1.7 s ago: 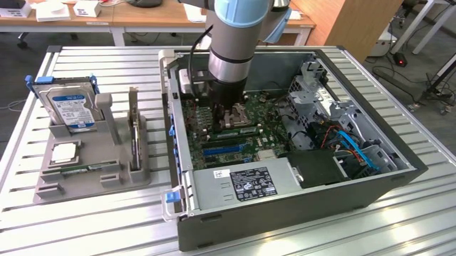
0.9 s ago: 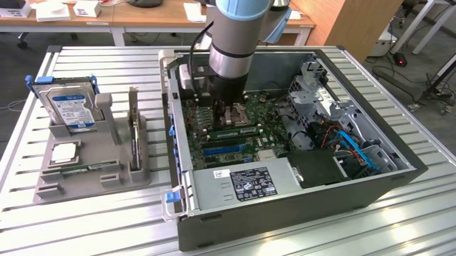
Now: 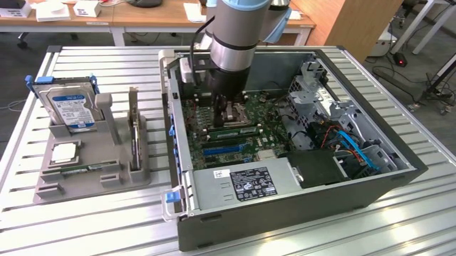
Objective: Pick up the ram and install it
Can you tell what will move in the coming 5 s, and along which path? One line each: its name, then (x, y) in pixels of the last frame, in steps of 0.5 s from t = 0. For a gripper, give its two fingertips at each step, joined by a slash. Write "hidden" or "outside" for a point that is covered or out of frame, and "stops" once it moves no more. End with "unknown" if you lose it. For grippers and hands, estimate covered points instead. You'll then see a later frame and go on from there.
gripper: (216, 137)/(216, 137) (221, 137)/(221, 137) (228, 137)/(228, 137) (236, 137)/(236, 137) (244, 137)/(244, 137) (252, 137)/(252, 137) stops

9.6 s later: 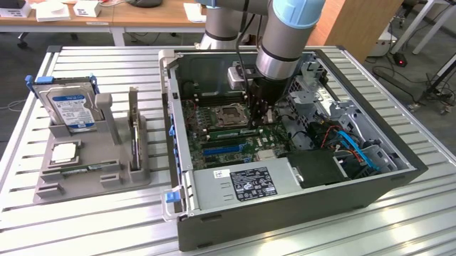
gripper: (255, 144)/(255, 144) (254, 144)/(254, 144) (254, 144)/(254, 144) (254, 144)/(254, 144) (254, 144)/(254, 144) (255, 142)/(255, 142) (255, 139)/(255, 139) (256, 136)/(256, 136) (249, 136)/(249, 136) (244, 136)/(244, 136) (243, 136)/(243, 136)

